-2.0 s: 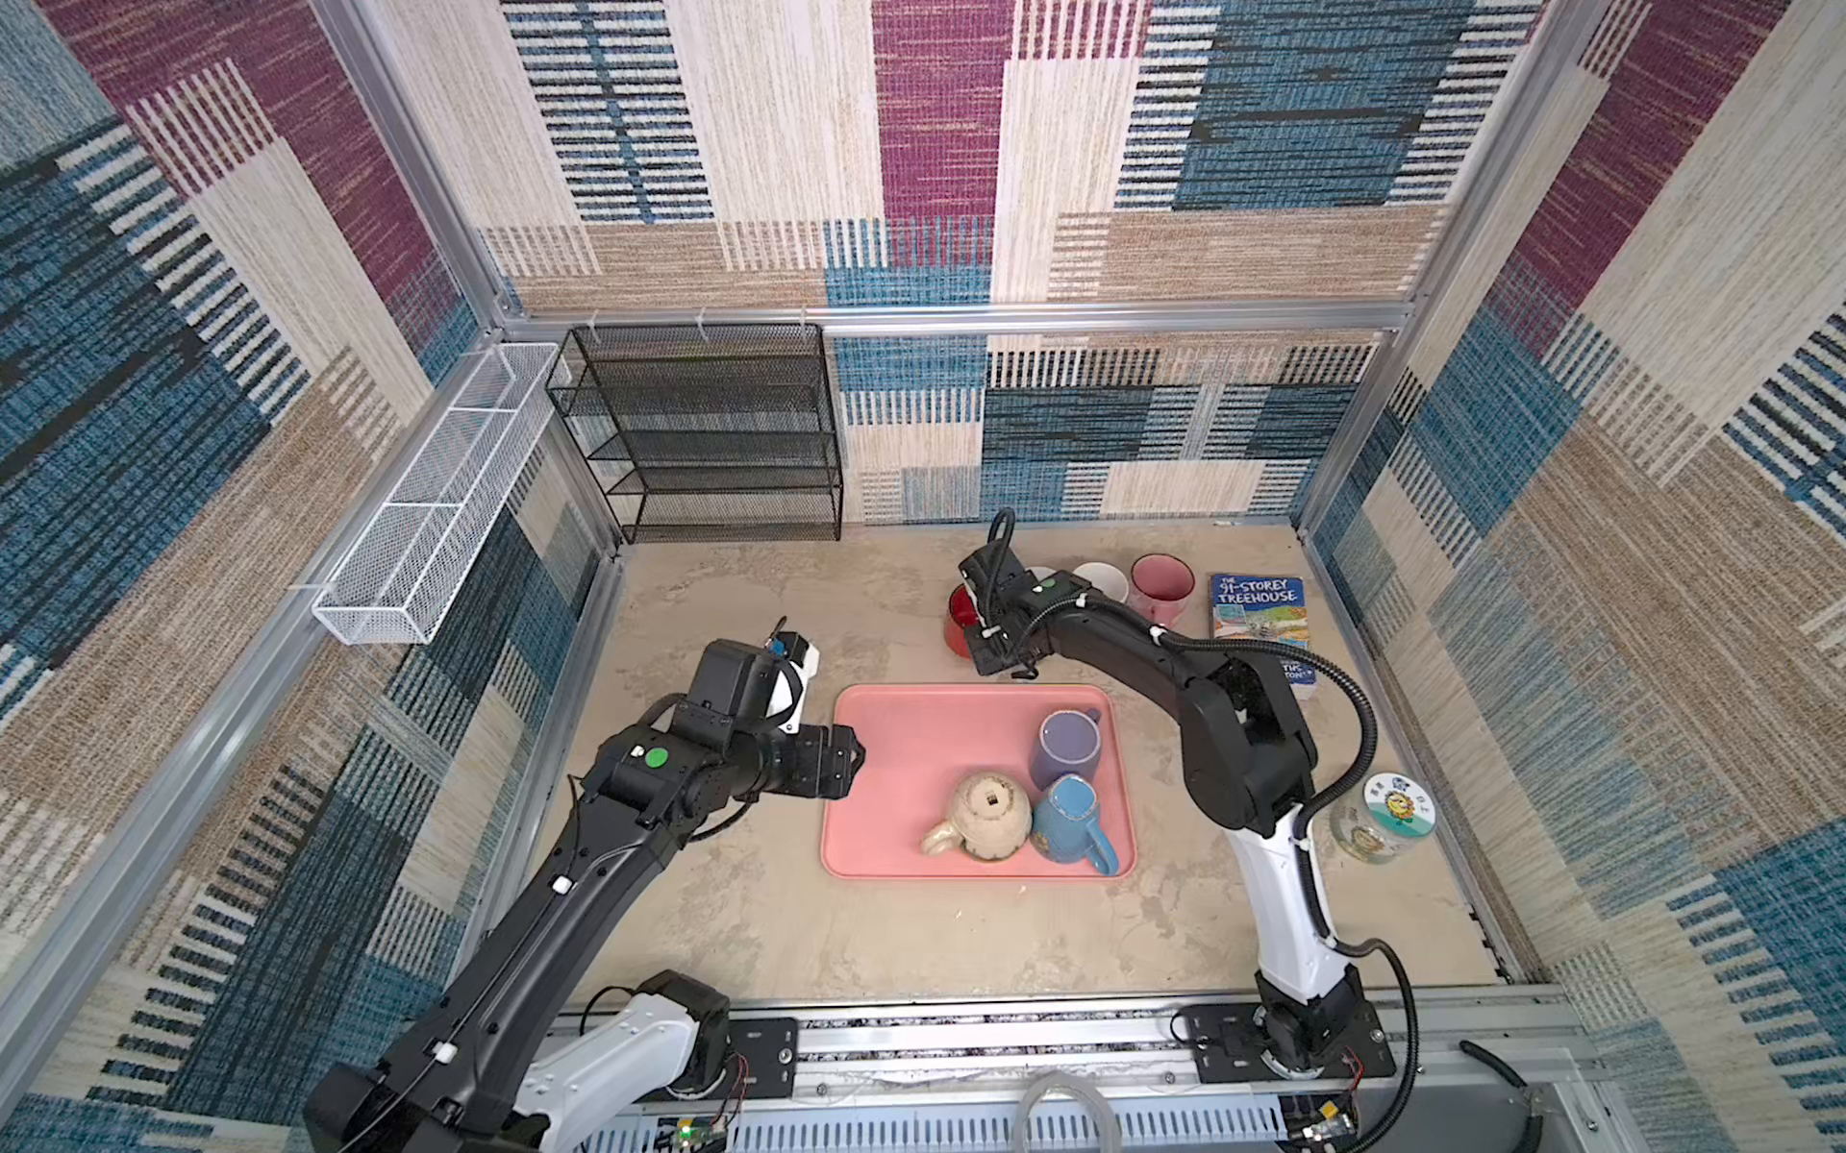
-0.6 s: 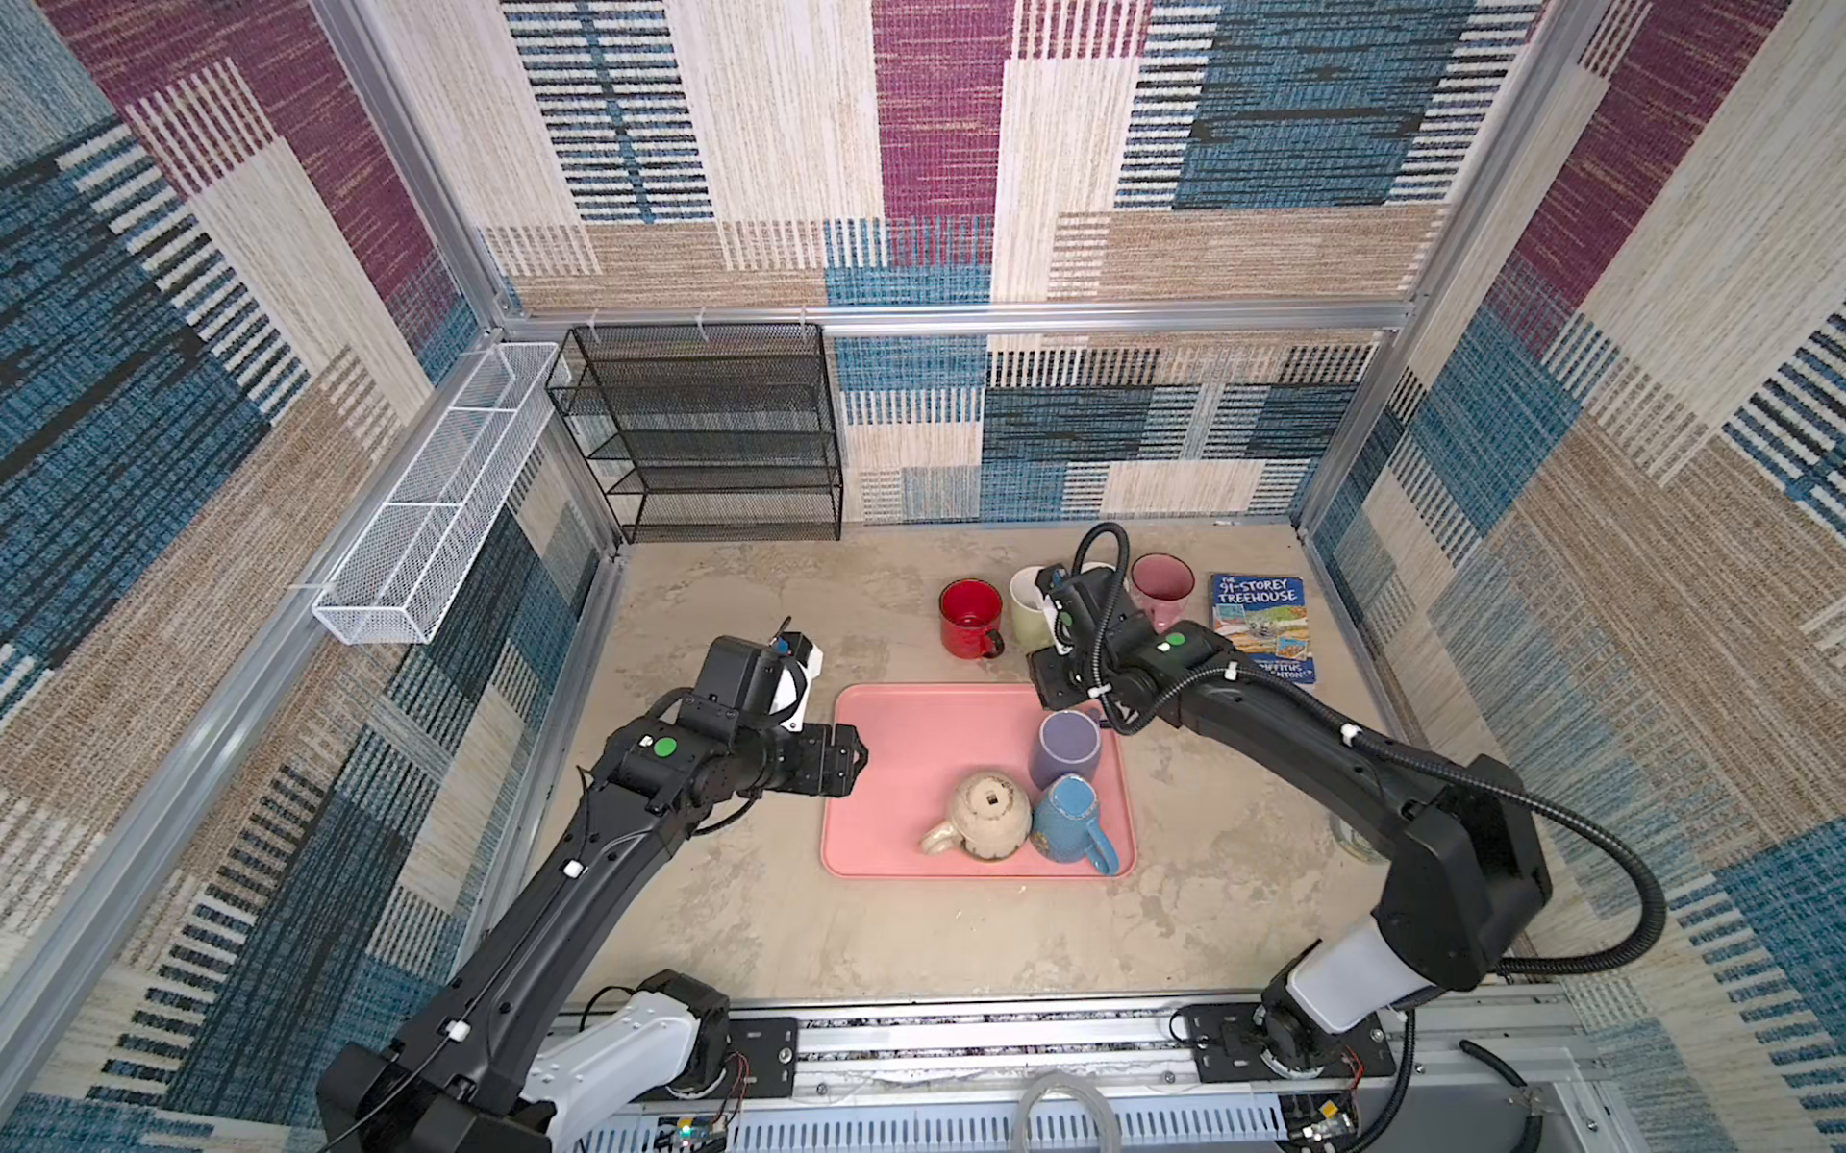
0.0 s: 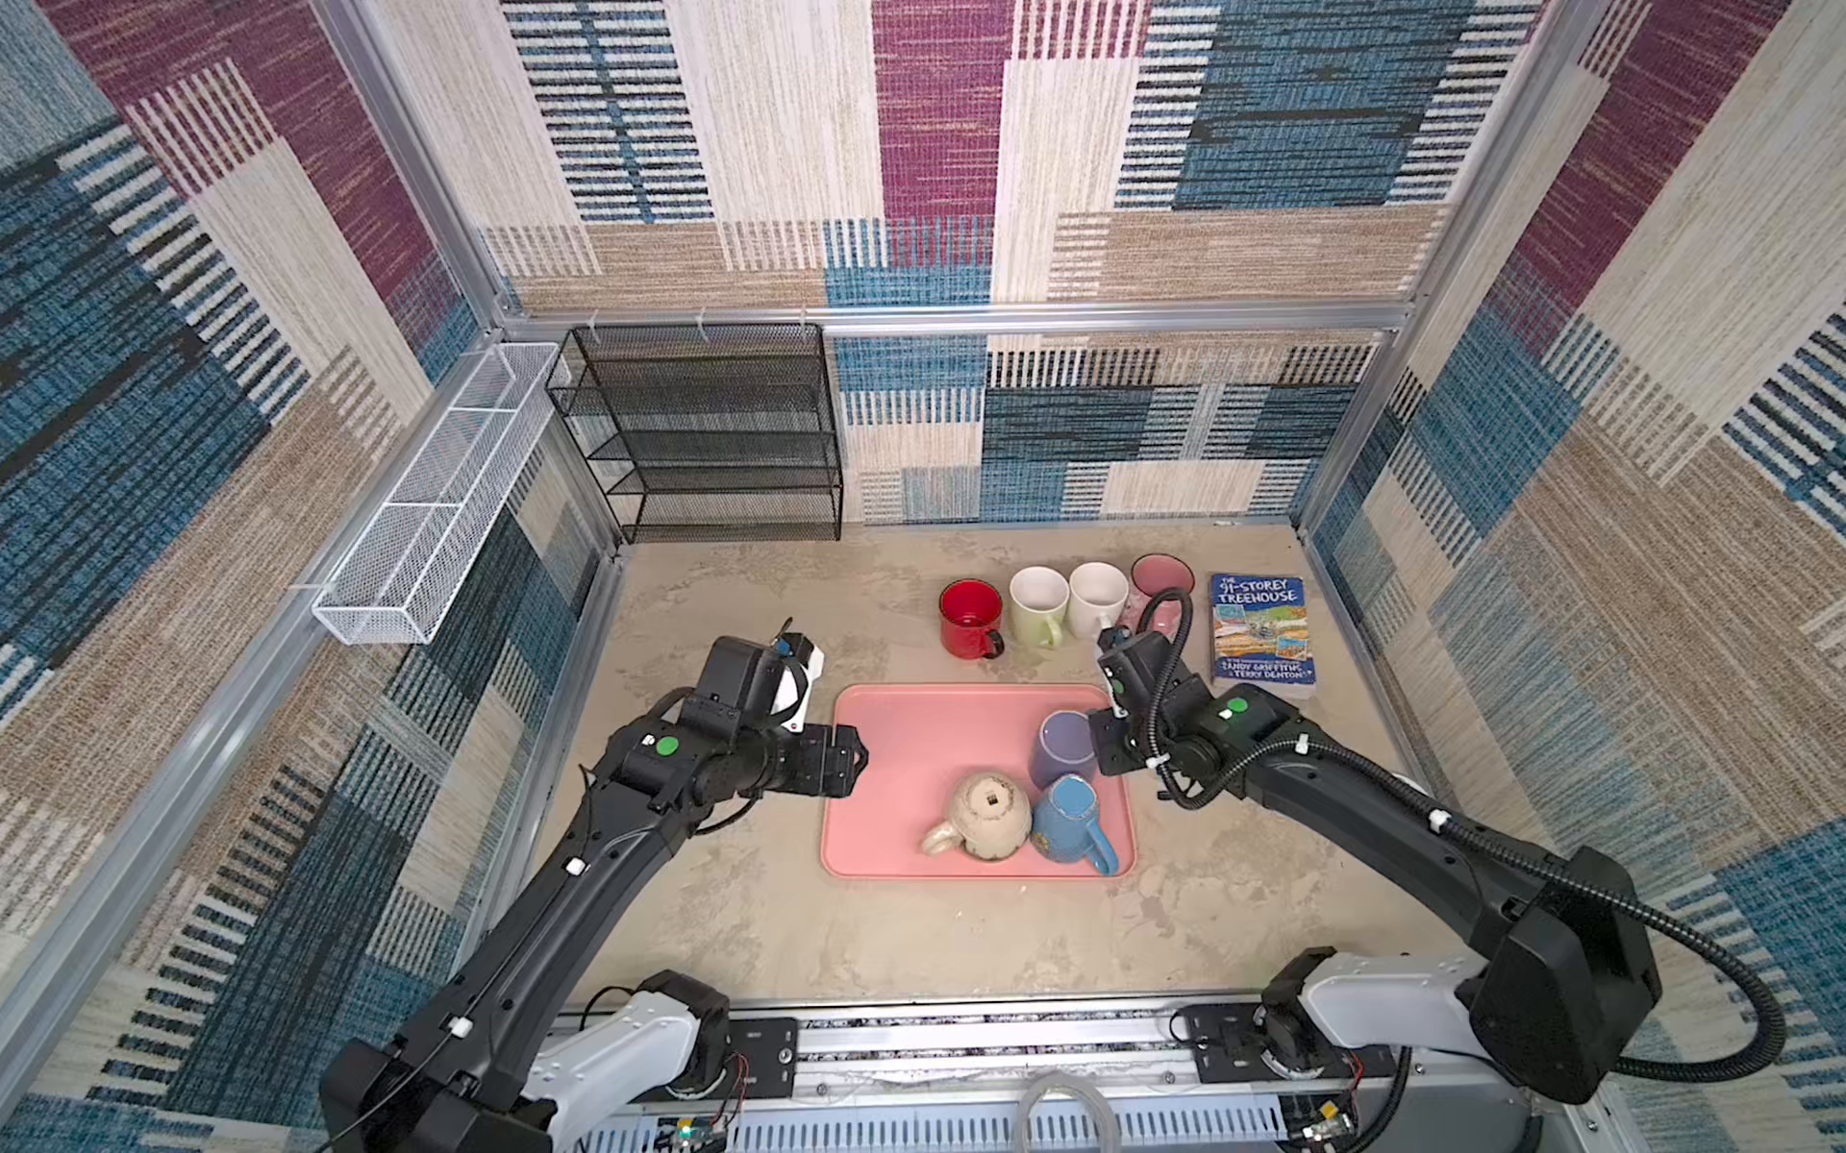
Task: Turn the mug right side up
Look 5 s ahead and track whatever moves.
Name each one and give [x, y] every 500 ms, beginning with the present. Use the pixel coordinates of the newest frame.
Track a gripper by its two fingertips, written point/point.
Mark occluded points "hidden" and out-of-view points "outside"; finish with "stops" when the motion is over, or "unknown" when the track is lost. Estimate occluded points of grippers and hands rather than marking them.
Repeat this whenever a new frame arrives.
purple mug: [1067, 747] [1061, 745] [1041, 730] [1028, 717] [1028, 714] [1029, 712] [1027, 716] [1026, 733] [1021, 735] [1015, 738] [989, 721]
robot's right gripper: [1102, 735]/[1119, 731] [1095, 762]/[1103, 760] [1056, 752]/[1064, 750] [1021, 719]/[1029, 717] [1068, 663]/[1070, 663] [1060, 661]/[1062, 661] [1065, 685]/[1066, 685] [1061, 725]/[1062, 725] [1058, 717]/[1075, 714] [1043, 758]/[1073, 747] [1017, 742]/[1045, 730]

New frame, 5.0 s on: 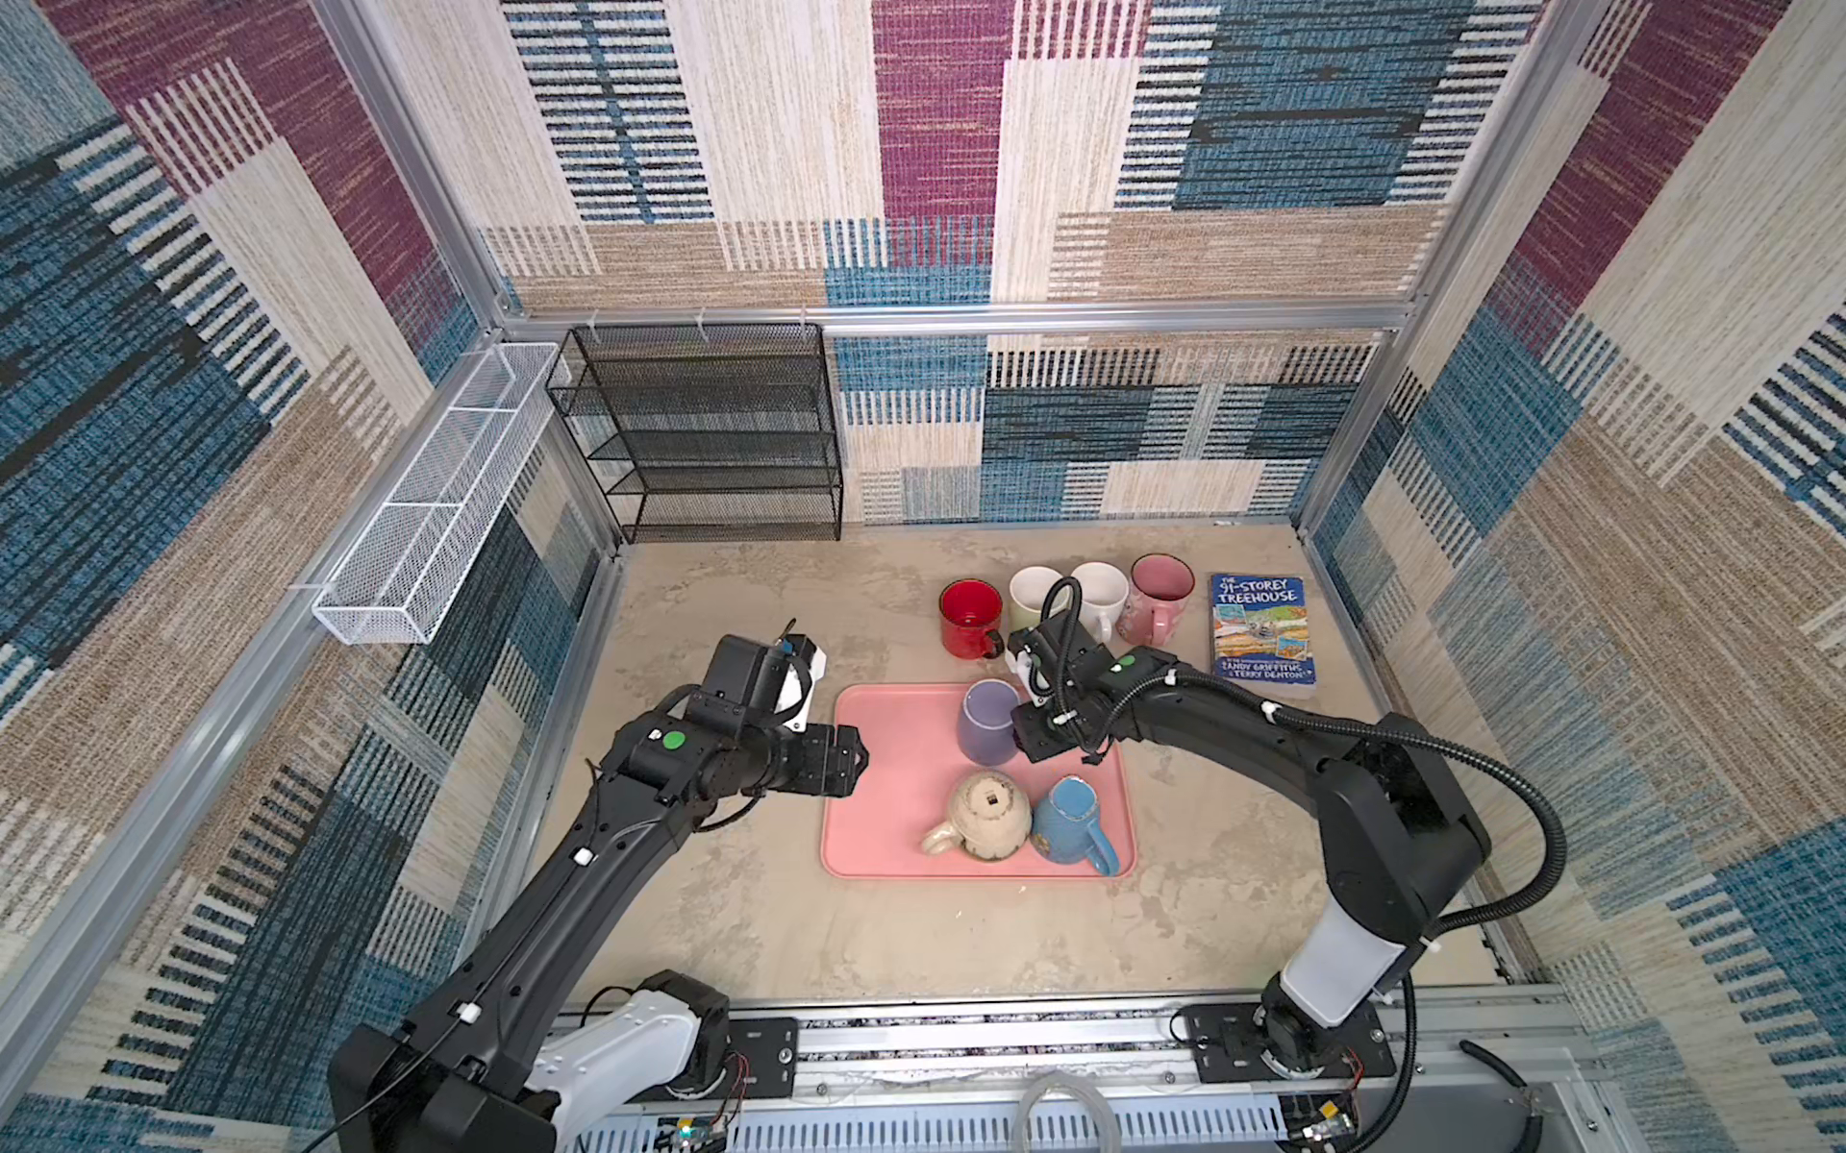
purple mug: [989, 721] [981, 715] [976, 712] [975, 706] [975, 703] [971, 689] [966, 675] [976, 667] [981, 660] stops
robot's left gripper: [800, 755]/[865, 760] [801, 756]/[866, 760] [801, 756]/[866, 760] [801, 756]/[866, 761] [801, 756]/[866, 761] [802, 756]/[866, 761] [827, 744]/[887, 747] [886, 736]/[925, 736] [944, 726]/[966, 731] [957, 714]/[975, 720] [968, 702]/[979, 705]
robot's right gripper: [1017, 742]/[1045, 730] [1004, 741]/[1026, 730] [999, 736]/[1016, 727] [999, 736]/[1011, 728] [997, 734]/[1005, 729] [1000, 732]/[1009, 726] [989, 711]/[997, 707] [1002, 698]/[1008, 695] [995, 706]/[998, 703] stops

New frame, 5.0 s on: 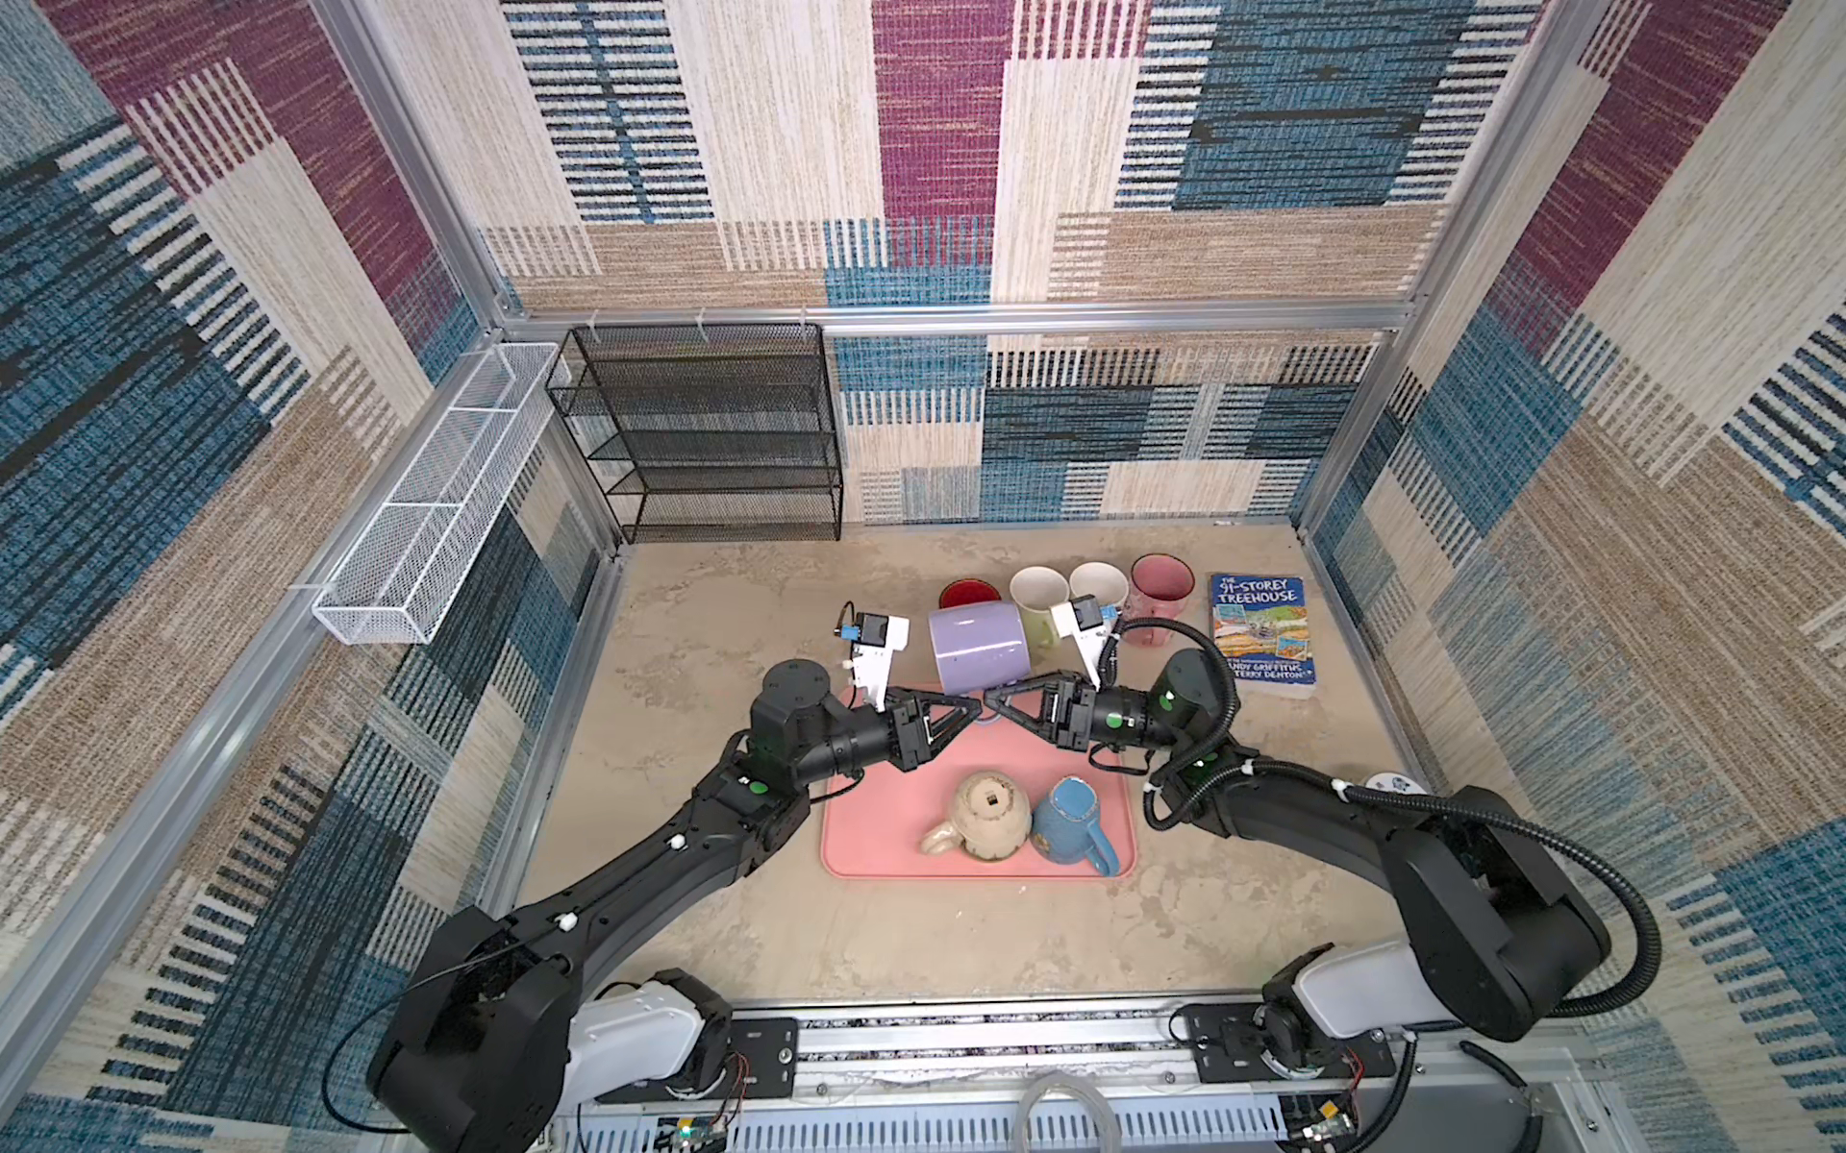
purple mug: [978, 649] [969, 652] [961, 656] [934, 664] [891, 668] [871, 669] [860, 659] [861, 645] [879, 633] [897, 628] [908, 628]
robot's left gripper: [968, 702]/[979, 705] [972, 701]/[977, 702] [964, 703]/[969, 705] [929, 713]/[935, 714] [881, 727]/[891, 727] [845, 723]/[856, 723] [830, 701]/[841, 701] [839, 679]/[850, 679] [854, 656]/[864, 657] [875, 654]/[885, 655] [886, 663]/[896, 664]
robot's right gripper: [985, 699]/[985, 697] [979, 696]/[978, 693] [971, 704]/[969, 698] [977, 714]/[977, 703] [992, 722]/[1004, 700] [1003, 724]/[1028, 709] [1016, 722]/[1047, 709] [1021, 720]/[1055, 710] stops

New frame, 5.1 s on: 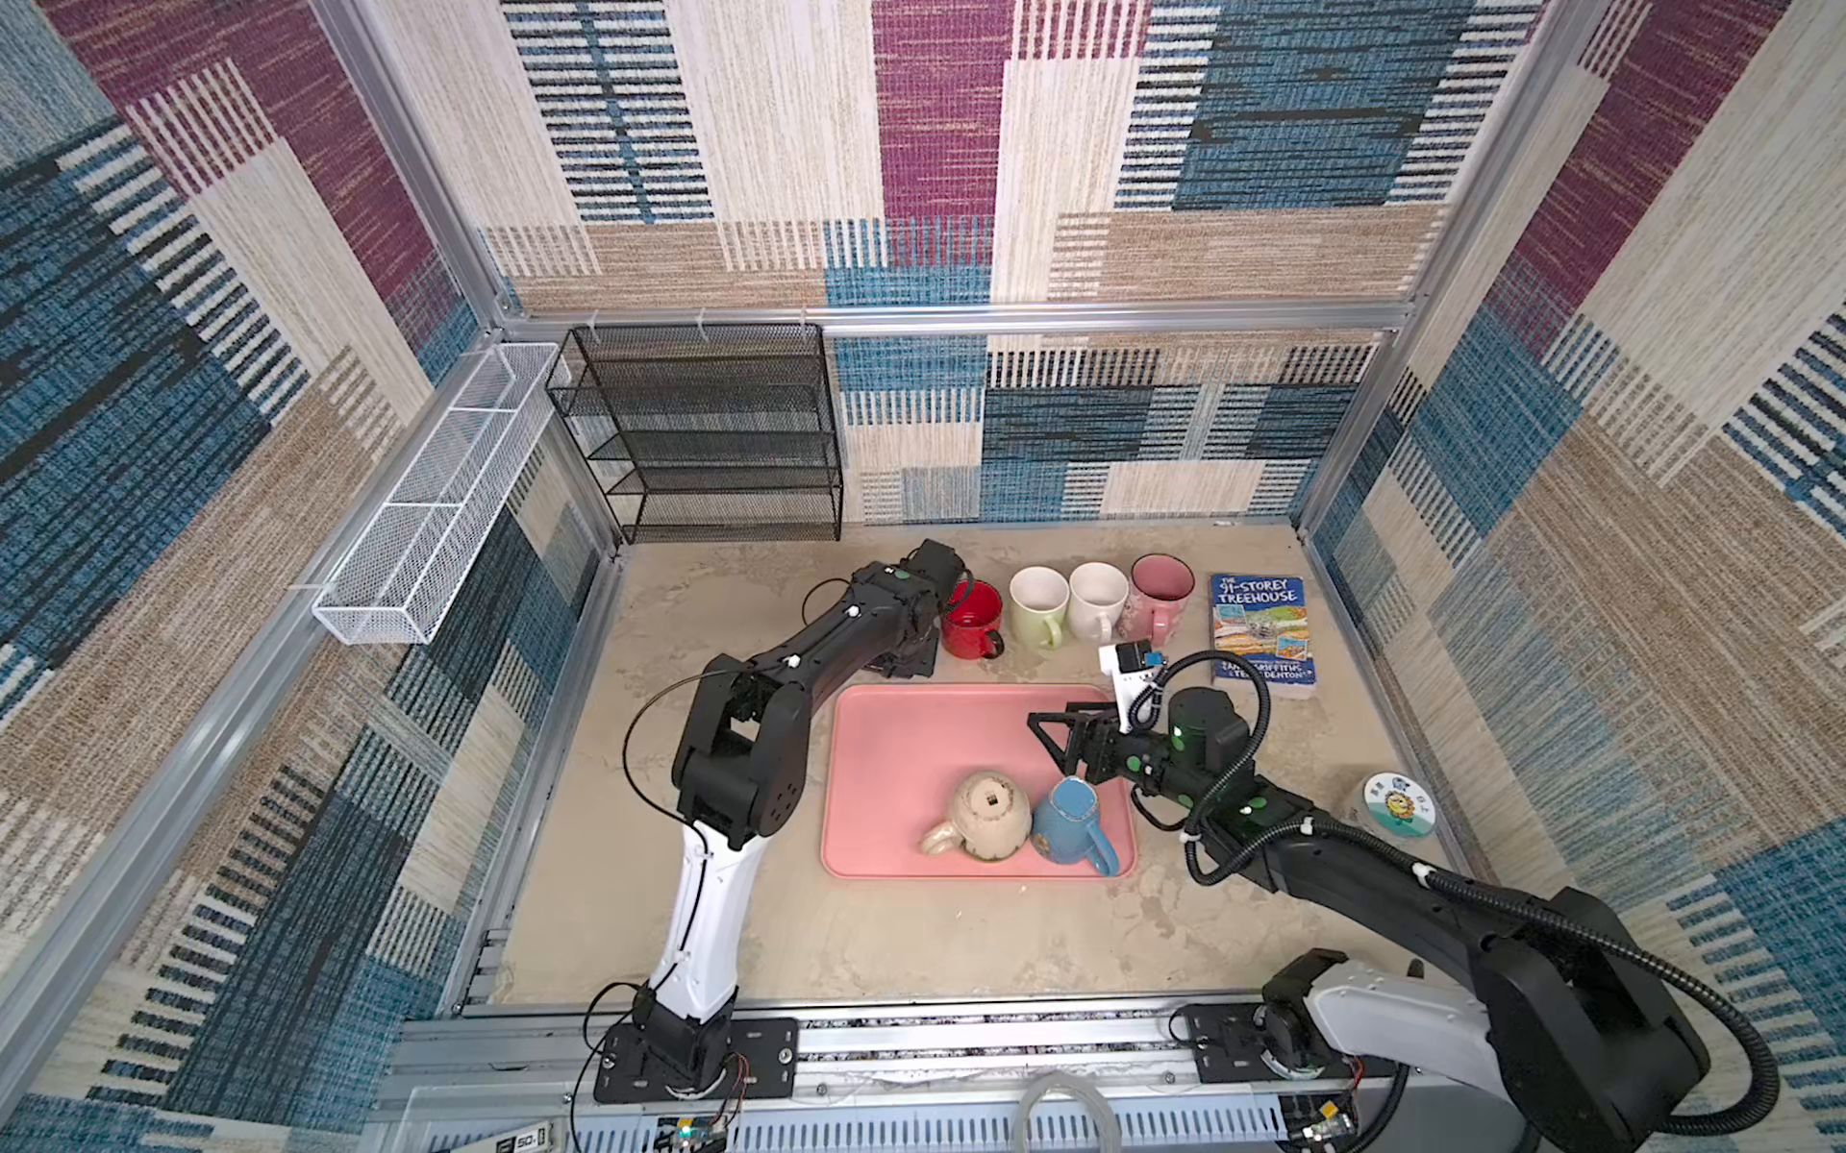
blue flowered mug: [1070, 822] [1070, 822] [1070, 822] [1070, 822] [1070, 822] [1070, 822] [1070, 822] [1070, 822] [1062, 799] [1054, 778] [1043, 761]
robot's left gripper: [886, 662]/[895, 664] [887, 660]/[905, 664] [877, 657]/[910, 663] [840, 665]/[903, 672] [814, 713]/[894, 721] [805, 750]/[884, 761] stops
robot's right gripper: [1029, 720]/[1065, 710] [1030, 721]/[1066, 711] [1029, 717]/[1065, 706] [1002, 709]/[1041, 693] [1012, 754]/[1057, 734] [1037, 804]/[1087, 786] [1060, 826]/[1109, 814] [1063, 832]/[1100, 823] [1061, 815]/[1086, 808] [1063, 803]/[1073, 799] [1056, 793]/[1065, 790]

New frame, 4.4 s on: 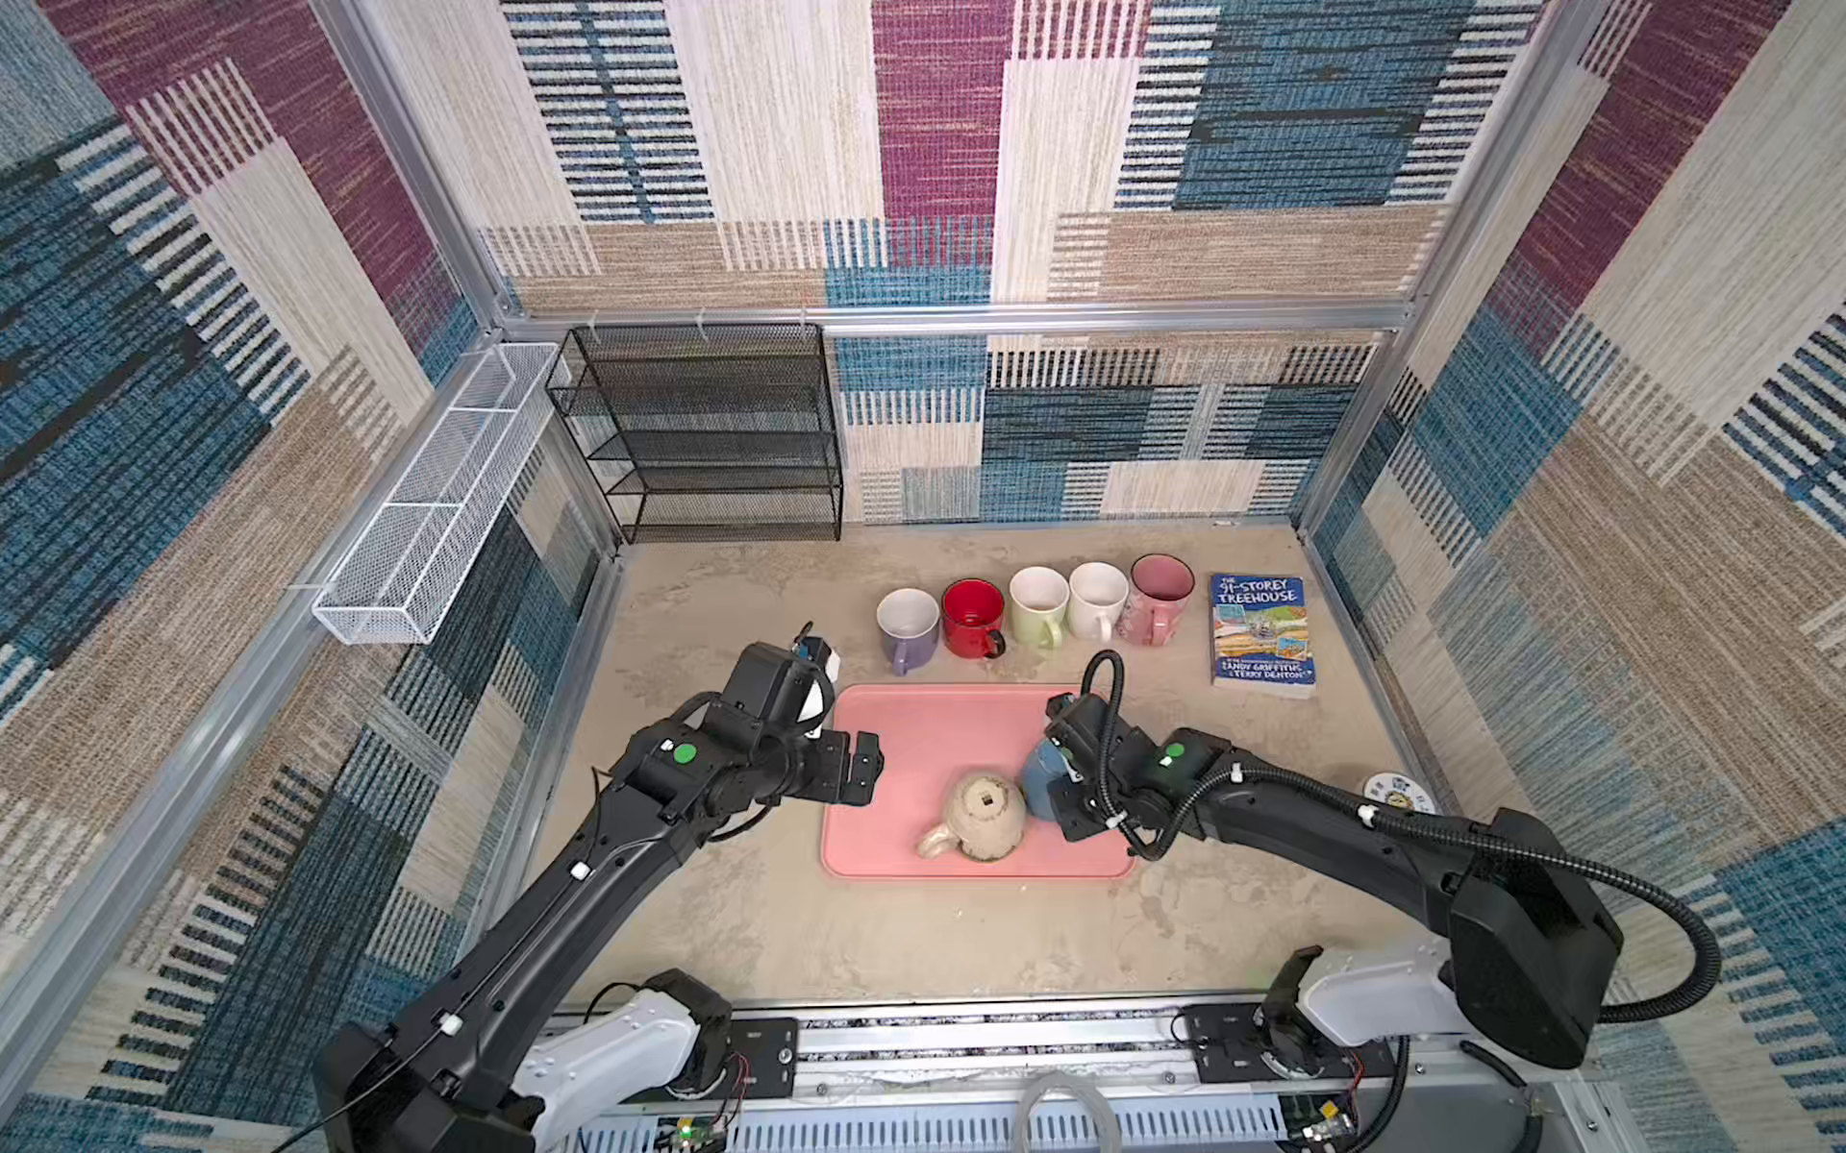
blue flowered mug: [1056, 781] [1045, 764] [1035, 747] [1025, 722] [1015, 696] [1004, 666] [992, 655] [987, 652] [982, 647] [974, 644] [940, 642]
robot's left gripper: [803, 754]/[881, 764] [805, 756]/[883, 766] [815, 752]/[889, 757] [829, 735]/[895, 735] [879, 740]/[923, 735] [907, 725]/[935, 730] [944, 714]/[961, 721] [959, 691]/[972, 700] [972, 689]/[979, 692] [975, 688]/[979, 690] [937, 684]/[943, 685]
robot's right gripper: [1063, 806]/[1077, 801] [1058, 795]/[1067, 792] [1042, 774]/[1052, 771] [1042, 738]/[1052, 736] [1033, 725]/[1041, 722] [1019, 701]/[1025, 698] [1006, 690]/[1010, 686] [1001, 698]/[1002, 694] [992, 693]/[993, 689] [989, 685]/[990, 682] [1004, 708]/[1014, 691]

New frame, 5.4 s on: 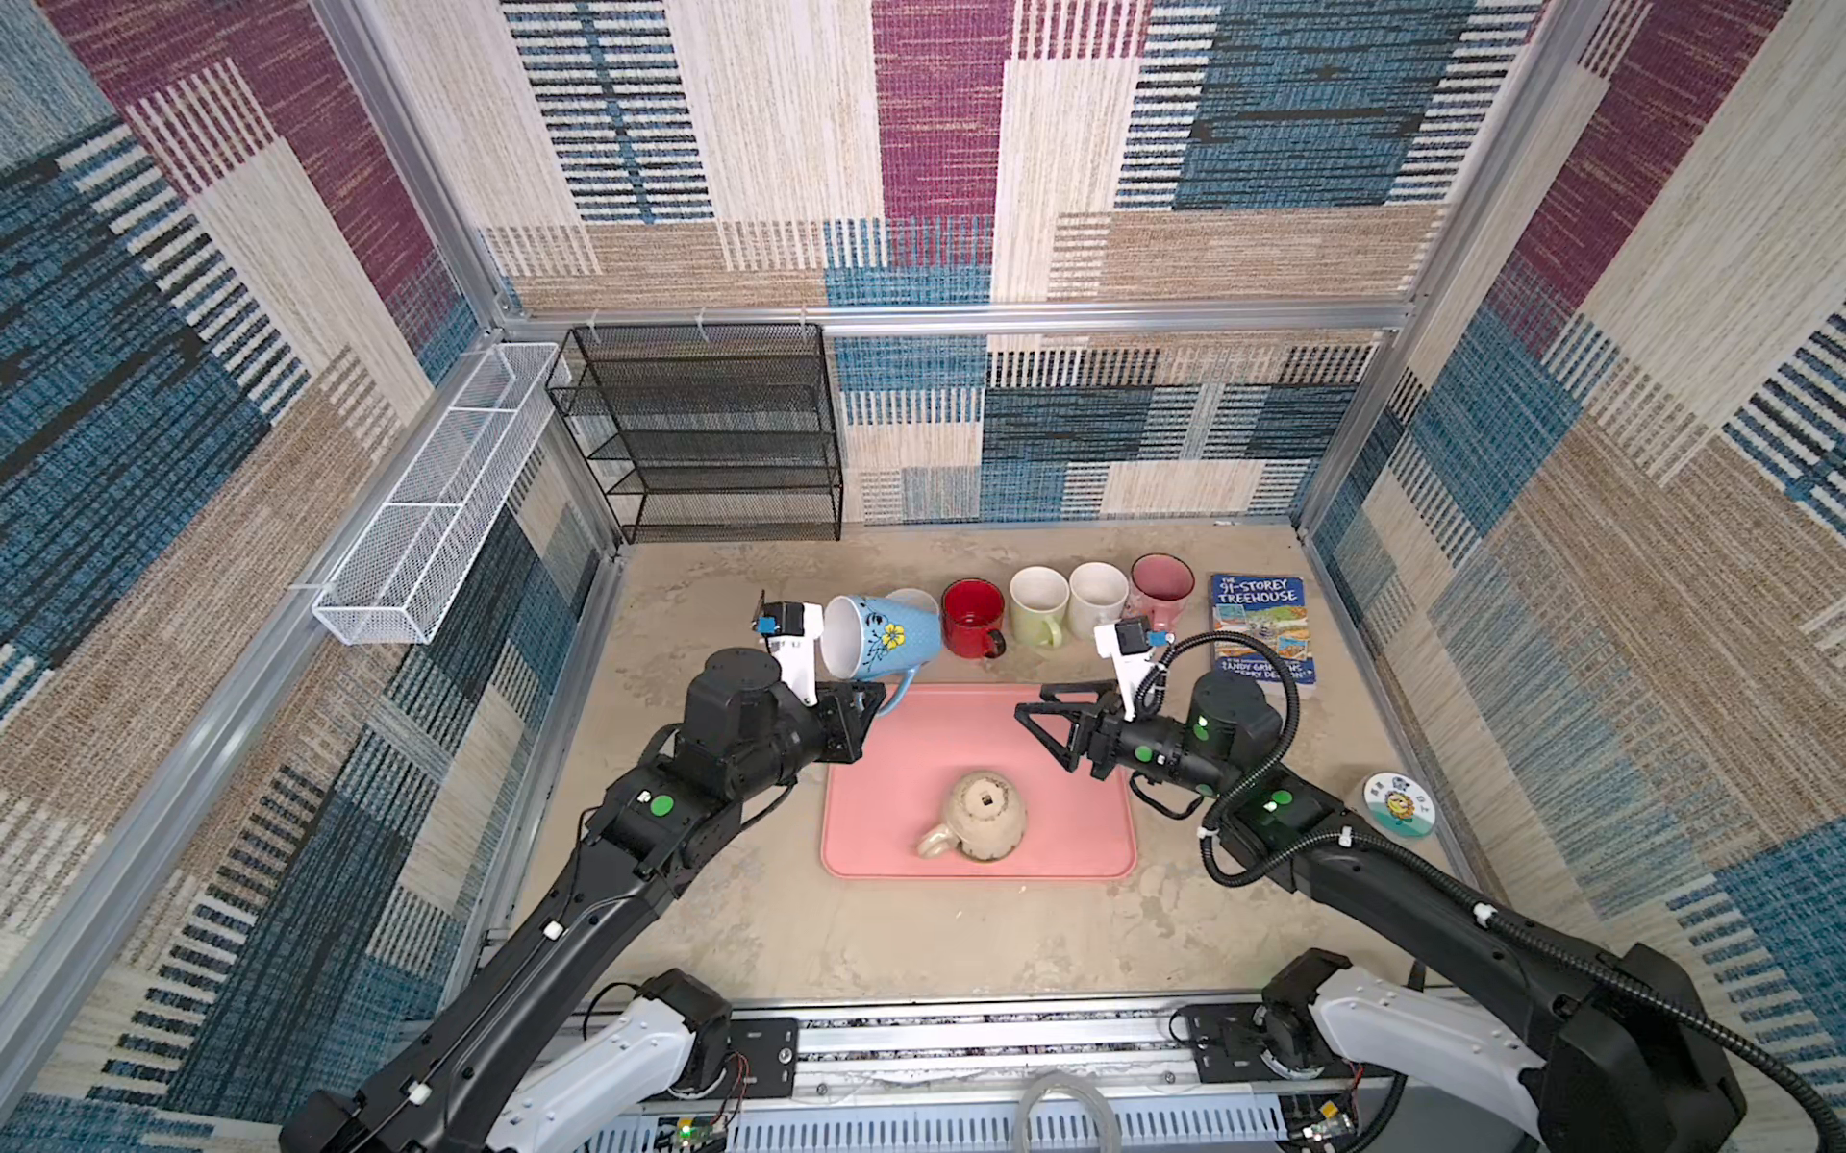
blue flowered mug: [883, 640] [841, 650] [808, 657] hidden hidden hidden hidden [848, 631] stops
robot's left gripper: [871, 690]/[882, 689] [793, 719]/[807, 720] [797, 677]/[810, 679] [815, 659]/[827, 661] [830, 657]/[842, 658] [833, 657]/[844, 658] [828, 666]/[845, 668] [805, 668]/[847, 670] [793, 738]/[857, 737] [787, 745]/[852, 748] [792, 757]/[855, 763]
robot's right gripper: [1017, 711]/[1041, 694] [1034, 746]/[1066, 728] [1041, 759]/[1077, 743] [1045, 758]/[1082, 742] [1047, 755]/[1085, 739] [1047, 755]/[1086, 739] [1049, 753]/[1088, 737] [1048, 750]/[1087, 733] [1043, 763]/[1082, 750] [1044, 832]/[1086, 824] [1027, 823]/[1073, 819]

